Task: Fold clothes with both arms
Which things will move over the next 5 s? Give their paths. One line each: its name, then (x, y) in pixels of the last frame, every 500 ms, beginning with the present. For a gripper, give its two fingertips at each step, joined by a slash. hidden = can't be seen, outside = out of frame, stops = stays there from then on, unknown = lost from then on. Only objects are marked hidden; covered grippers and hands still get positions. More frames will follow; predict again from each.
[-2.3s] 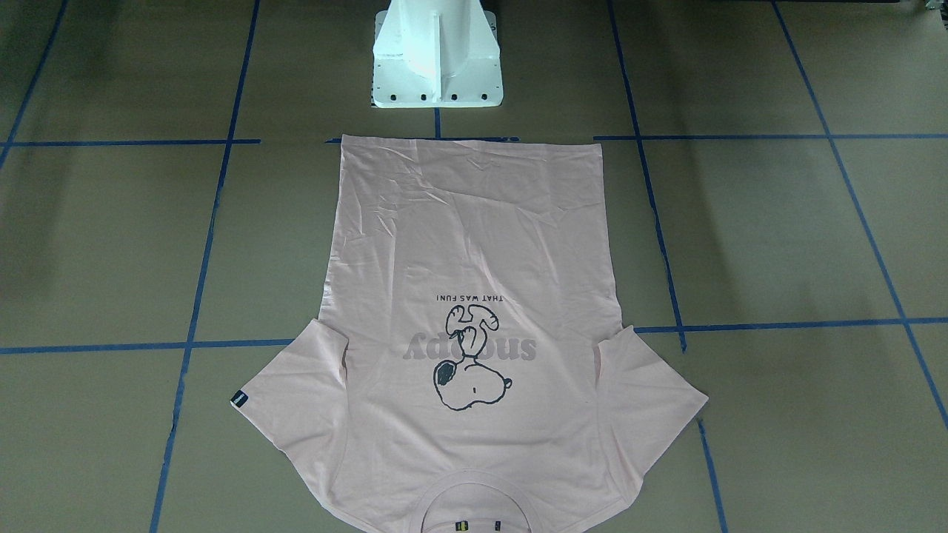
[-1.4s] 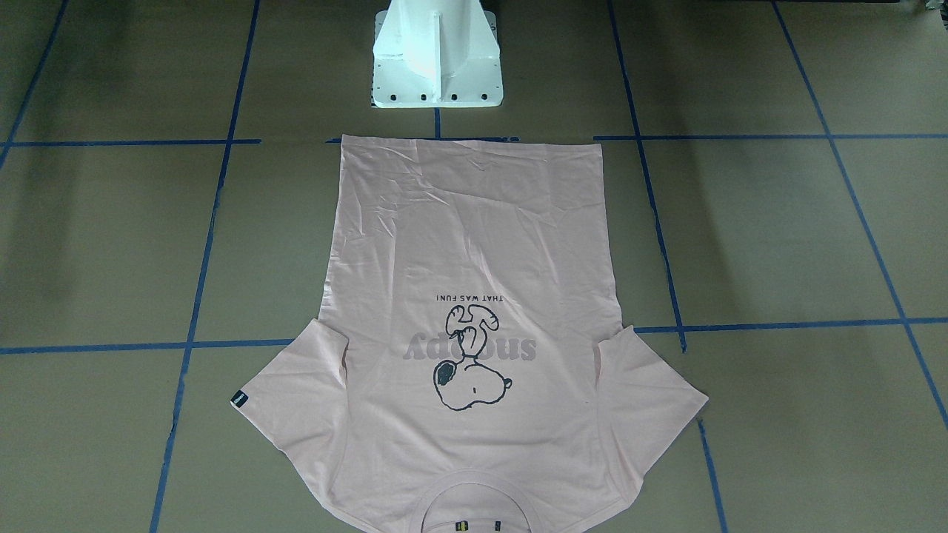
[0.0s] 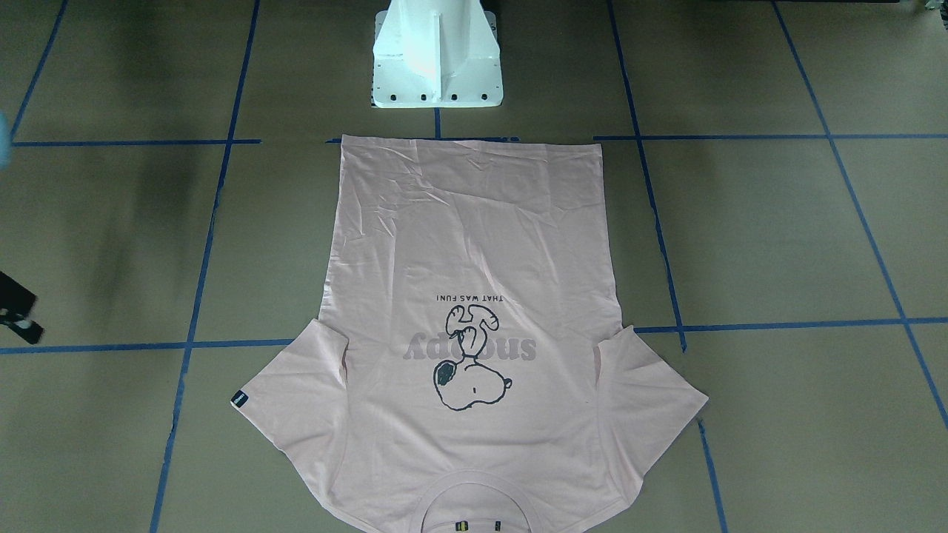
robot's right gripper: (45, 340)/outside (230, 382)/(177, 386) (260, 386)/(218, 389) (256, 392)/(221, 393) (256, 399)/(225, 400) (255, 403)/(232, 403) (244, 403)/(243, 403) (272, 392)/(271, 392) (352, 390)/(351, 390) (372, 394)/(369, 394) (388, 406)/(356, 399)

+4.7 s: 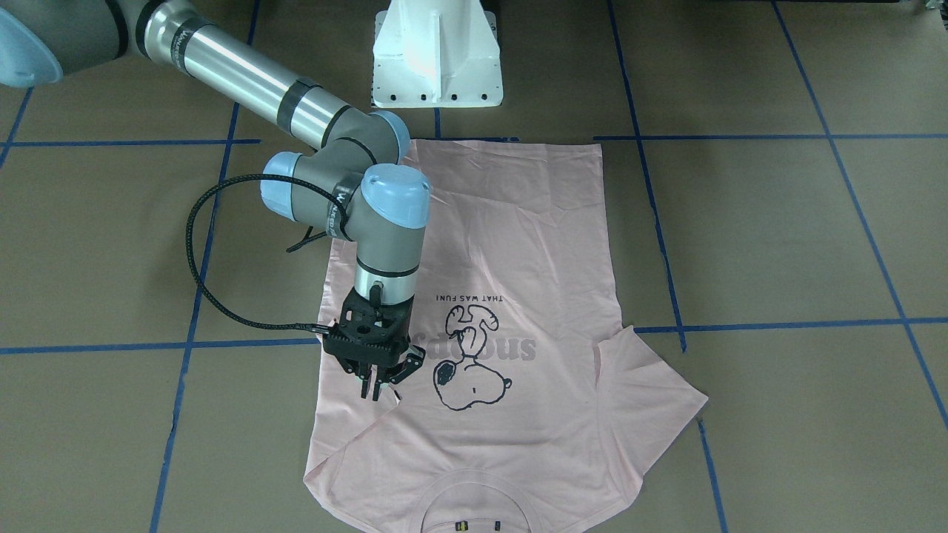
robot's left gripper: outside outside (932, 321)/(865, 293) (817, 371)/(779, 362) (728, 391)/(699, 388) (715, 401)/(689, 399) (704, 400)/(681, 399) (702, 399)/(680, 397) (705, 400)/(684, 398) (696, 399)/(695, 399) (677, 395)/(677, 395)
robot's right gripper: (376, 397)/(366, 395) (387, 412)/(341, 405) (282, 421)/(210, 423) (148, 399)/(80, 412) (128, 391)/(61, 405) stops

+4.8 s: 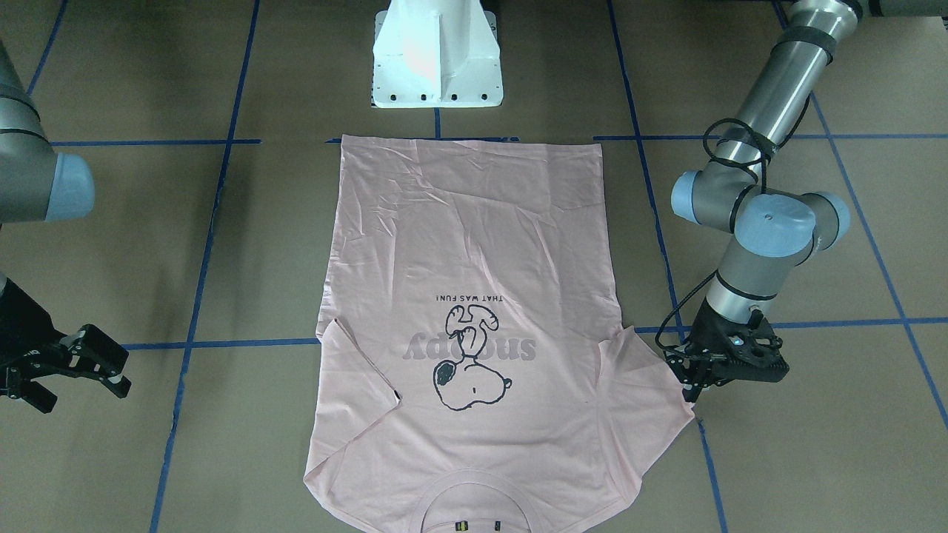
robot's left gripper: (687, 398)/(686, 398) (638, 384)/(637, 384) (573, 387)/(573, 387) (578, 386)/(552, 389) (595, 325)/(535, 318) (592, 235)/(538, 222) (594, 174)/(553, 167) (598, 156)/(576, 155) (598, 153)/(579, 153) (602, 155)/(582, 155) (607, 155)/(586, 155)
robot's right gripper: (126, 392)/(57, 406) (126, 391)/(57, 405) (127, 391)/(59, 405) (133, 388)/(65, 402) (213, 326)/(154, 337) (317, 200)/(267, 202) (350, 135)/(310, 135) (353, 126)/(317, 127) stops

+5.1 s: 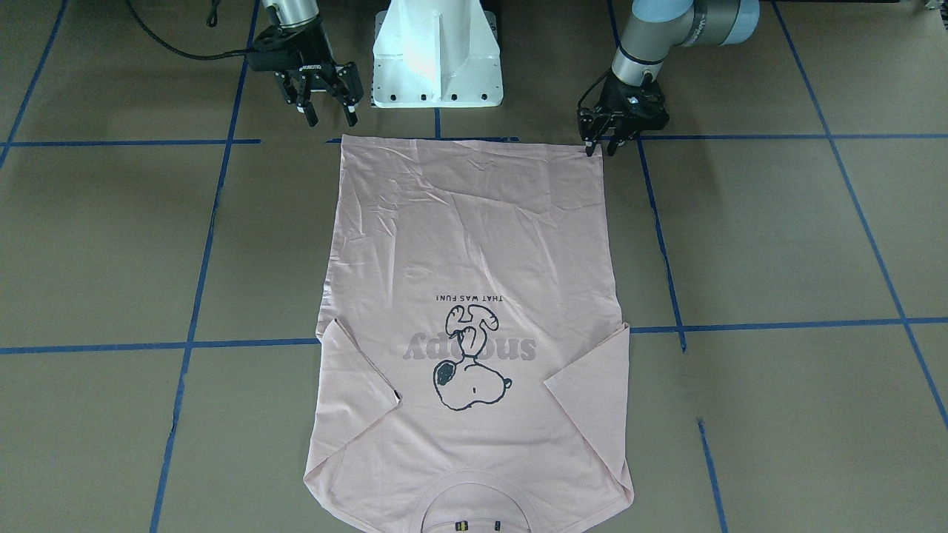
pink Snoopy T-shirt: (470, 346) (470, 346) (470, 346) (470, 346) (470, 346) (470, 346) (470, 346) (470, 346) (470, 346) (468, 323) (463, 274)
robot's left gripper: (608, 155)/(587, 155) (595, 153)/(594, 153) (592, 151)/(591, 151) (591, 150)/(591, 150) (591, 150)/(591, 150) (591, 150)/(591, 150) (591, 150)/(591, 150) (591, 150)/(590, 150) (589, 148)/(588, 148) (578, 121)/(578, 121) (569, 17)/(568, 17)
robot's right gripper: (354, 125)/(317, 125) (354, 125)/(318, 125) (354, 126)/(320, 124) (359, 130)/(336, 127) (357, 137)/(334, 133) (357, 138)/(334, 134) (358, 140)/(336, 136) (360, 142)/(340, 138) (350, 142)/(349, 142) (348, 129)/(347, 129) (307, 43)/(307, 43)

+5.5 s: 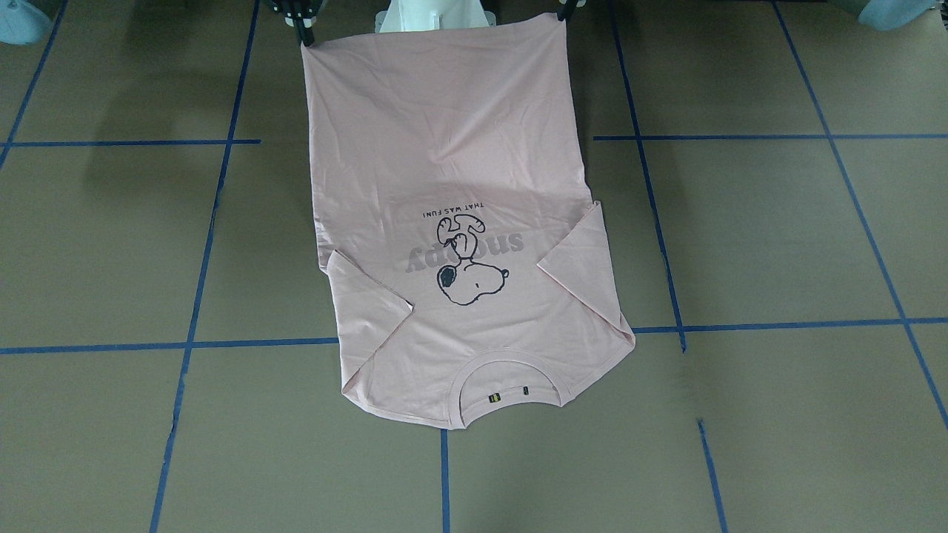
pink Snoopy T-shirt: (459, 225) (467, 265) (474, 302) (473, 305) stops
robot's left gripper: (562, 22)/(562, 22) (587, 119)/(587, 119) (617, 203)/(617, 203) (648, 308)/(647, 308) (702, 359)/(658, 355) (695, 309)/(636, 300) (620, 228)/(581, 225) (598, 209)/(570, 208) (594, 204)/(569, 203) (586, 201)/(567, 200) (595, 201)/(595, 201)
robot's right gripper: (309, 46)/(308, 46) (331, 137)/(330, 137) (323, 241)/(322, 241) (340, 346)/(339, 346) (329, 416)/(289, 410) (324, 387)/(261, 383) (316, 372)/(252, 369) stops

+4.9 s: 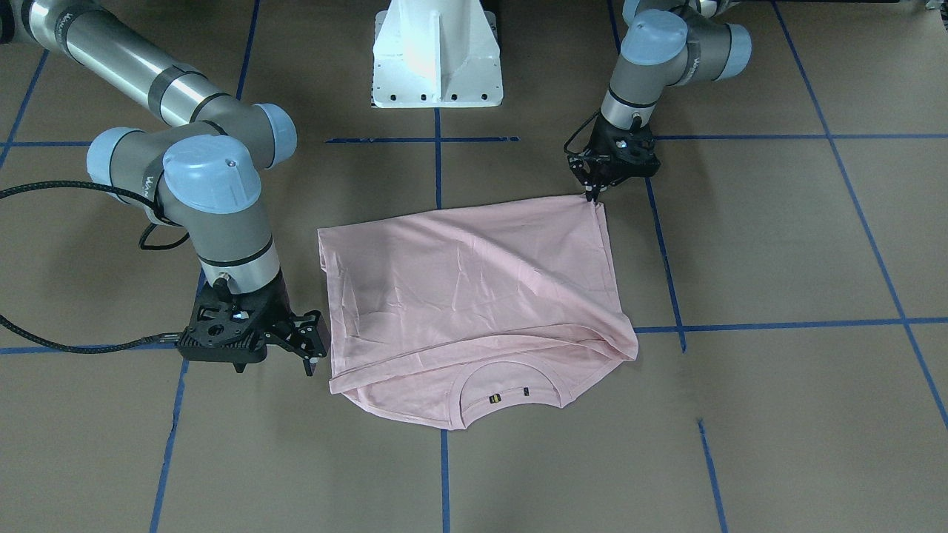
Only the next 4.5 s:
pink Snoopy T-shirt: (472, 308) (515, 337) (557, 365) (588, 386) stops
robot's left gripper: (591, 200)/(590, 200) (660, 249)/(660, 249) (735, 385)/(734, 385) (766, 480)/(762, 480) (797, 456)/(741, 443) (803, 443)/(738, 426) stops
robot's right gripper: (310, 371)/(247, 368) (308, 371)/(245, 368) (309, 370)/(246, 367) (313, 367)/(250, 365) (370, 348)/(313, 343) (460, 332)/(414, 323) (486, 316)/(443, 307) (478, 308)/(442, 300) (477, 303)/(447, 297) (473, 301)/(453, 297)

